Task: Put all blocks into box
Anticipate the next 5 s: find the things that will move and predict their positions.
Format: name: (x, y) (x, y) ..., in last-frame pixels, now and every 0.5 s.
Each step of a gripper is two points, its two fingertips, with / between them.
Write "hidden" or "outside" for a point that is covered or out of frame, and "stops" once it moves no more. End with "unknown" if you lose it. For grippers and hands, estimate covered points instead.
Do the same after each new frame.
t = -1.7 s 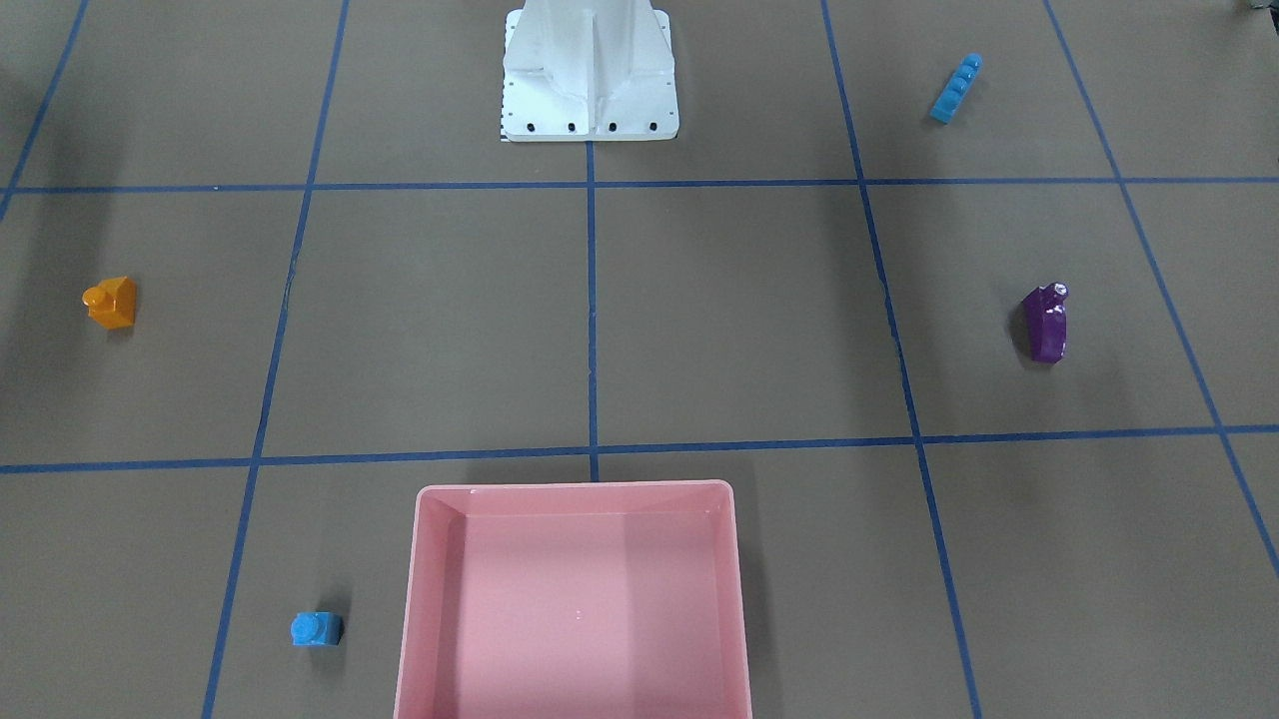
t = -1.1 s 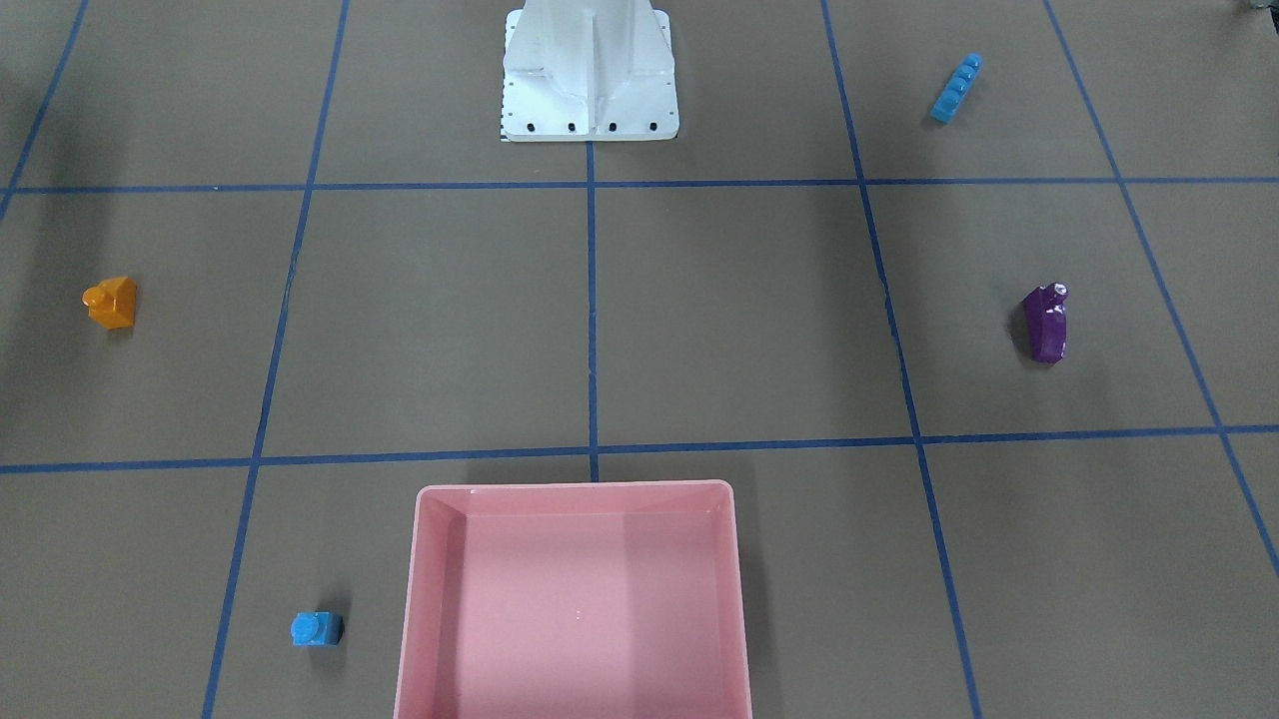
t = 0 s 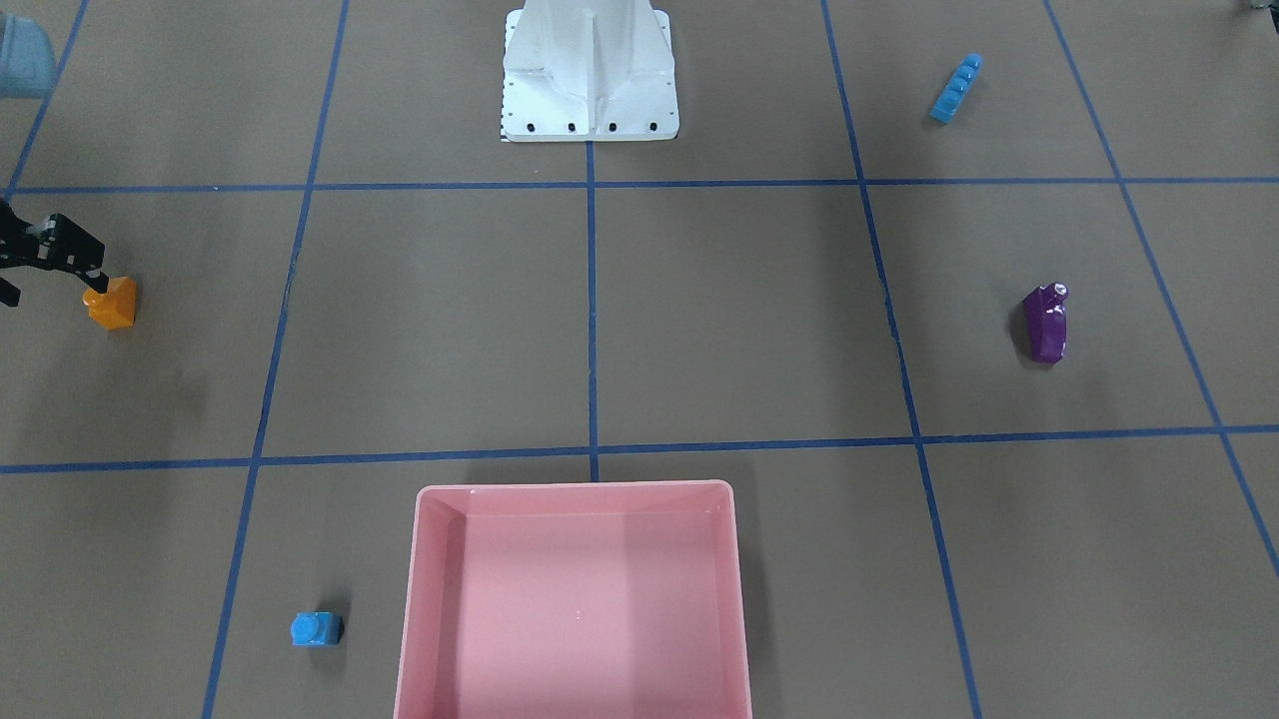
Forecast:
orange block: (110, 302) (110, 302) (110, 302) (118, 302) (135, 302) (193, 332) (298, 399) (419, 483) (482, 525) (528, 555) (562, 578)
robot's right gripper: (105, 289)/(24, 302) (141, 317)/(65, 328) (139, 320)/(70, 332) (139, 319)/(90, 328) (139, 307)/(112, 311) (215, 346)/(186, 351) (327, 415)/(295, 419) (438, 515)/(401, 517) (524, 582)/(486, 581) (563, 602)/(527, 601) (584, 593)/(519, 591)

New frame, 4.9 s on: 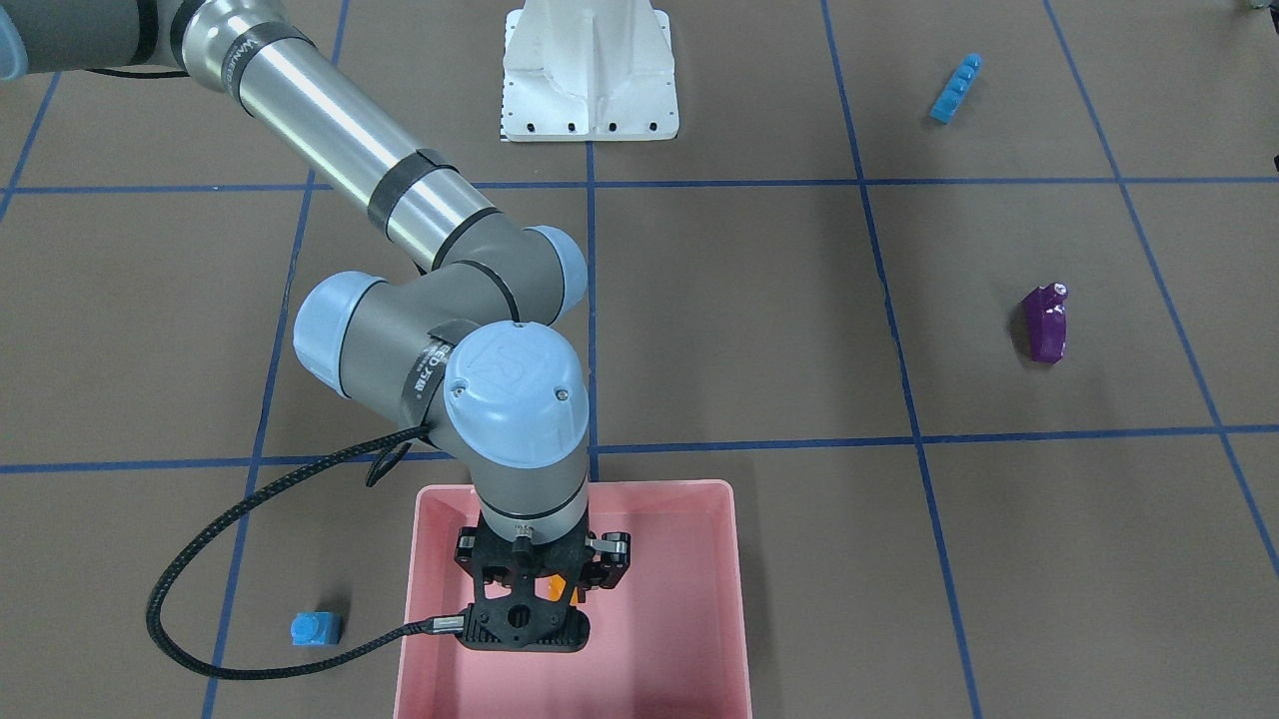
purple block: (1045, 322) (1045, 322) (1045, 322) (1045, 322) (1045, 322) (1045, 322) (1037, 319) (1027, 315) (1016, 312) (930, 385) (823, 483)
robot's left gripper: outside outside outside (1260, 239)/(1191, 217) (1177, 263)/(1109, 248) (1123, 290)/(1058, 278) (1085, 309)/(1026, 299) (1060, 308)/(1036, 304) (1035, 293)/(1010, 289) (954, 330)/(926, 330) (827, 438)/(796, 443)
robot's right gripper: (579, 593)/(528, 592) (589, 595)/(491, 592) (491, 547)/(385, 550) (277, 454)/(173, 466) (98, 334)/outside (13, 259)/outside (9, 254)/outside (10, 253)/outside (11, 265)/outside (28, 323)/outside (53, 405)/outside

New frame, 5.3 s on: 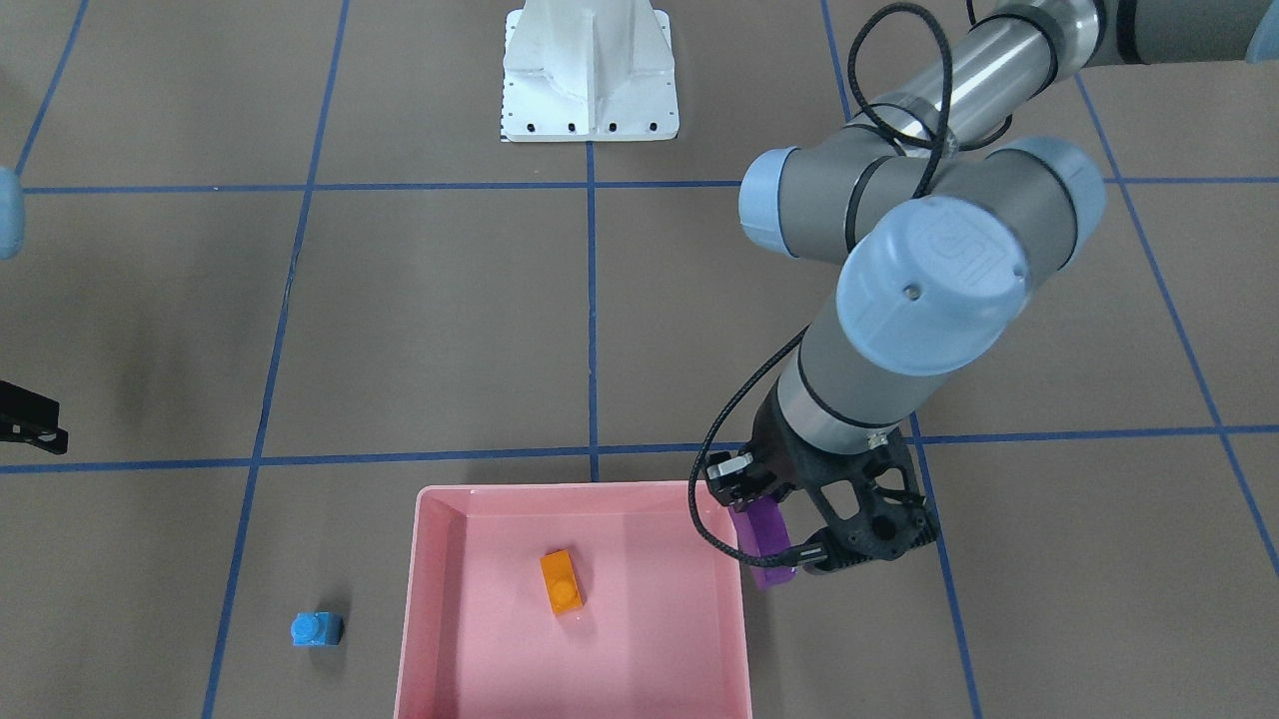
purple block: (763, 537) (668, 559) (667, 558) (677, 554) stops
robot's left gripper: (773, 493)/(740, 500) (700, 522)/(650, 535) (715, 493)/(625, 508) (899, 433)/(818, 431) (958, 404)/(879, 397) (959, 401)/(881, 394) (956, 400)/(878, 393) (953, 400)/(875, 393) (984, 388)/(907, 380) (1108, 302)/(1031, 284) (1156, 216)/(1082, 201)
robot's right gripper: (64, 446)/outside (97, 474)/(3, 498) (156, 520)/(60, 541) (258, 583)/(165, 596) (348, 629)/(262, 635) (369, 639)/(287, 643) (359, 634)/(288, 637) (329, 655)/(297, 656) (338, 678)/(303, 675) (433, 662)/(396, 653) (516, 620)/(443, 604)

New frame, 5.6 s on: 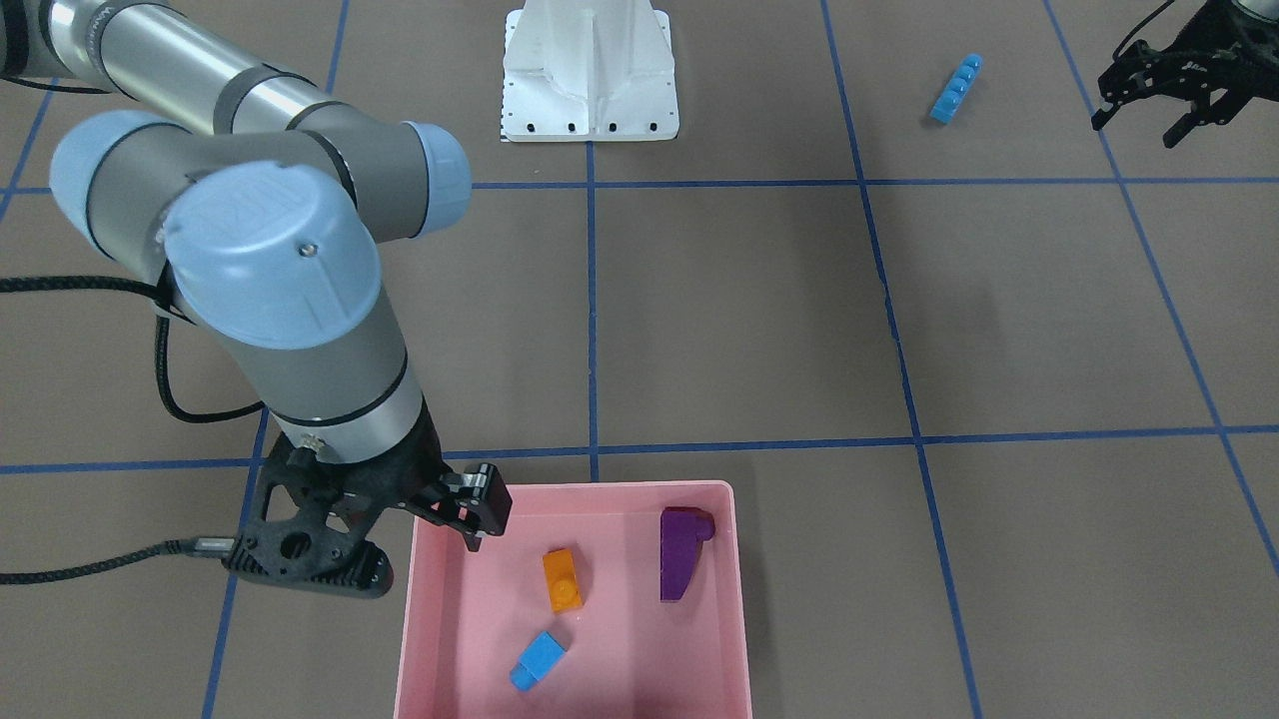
long blue block: (955, 88) (955, 88) (955, 88) (955, 88) (954, 88) (951, 88) (948, 88) (942, 88) (926, 105) (903, 139) (880, 172)
robot's left gripper: (1163, 145)/(1096, 129) (1085, 135)/(1024, 117) (1033, 115)/(976, 96) (992, 92)/(941, 73) (981, 86)/(945, 72) (973, 90)/(936, 76) (960, 93)/(928, 81) (954, 93)/(934, 86) (943, 97)/(924, 91) (929, 116)/(910, 109) (898, 163)/(876, 157)
robot's right gripper: (477, 542)/(372, 528) (293, 428)/(189, 424) (129, 283)/(19, 280) (49, 228)/outside (37, 224)/outside (31, 221)/outside (26, 217)/outside (27, 217)/outside (29, 220)/outside (21, 216)/outside outside

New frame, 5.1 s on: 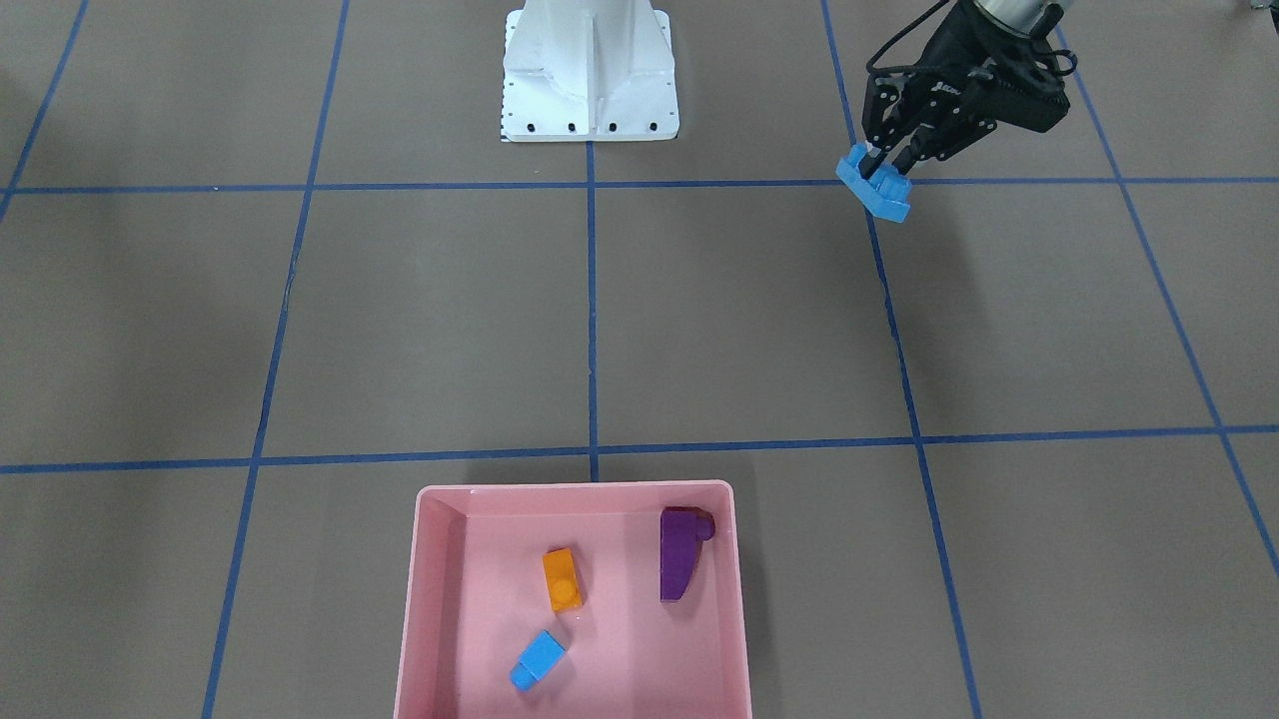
long blue block: (873, 182) (795, 313) (719, 444) (683, 555) (665, 566) (647, 571) stops
robot's left gripper: (888, 183)/(865, 177) (835, 293)/(807, 290) (737, 426)/(704, 431) (689, 549)/(656, 559) (658, 558)/(628, 568) (657, 538)/(584, 559) (692, 477)/(597, 492) (937, 395)/(841, 384) outside/(1187, 337) outside outside

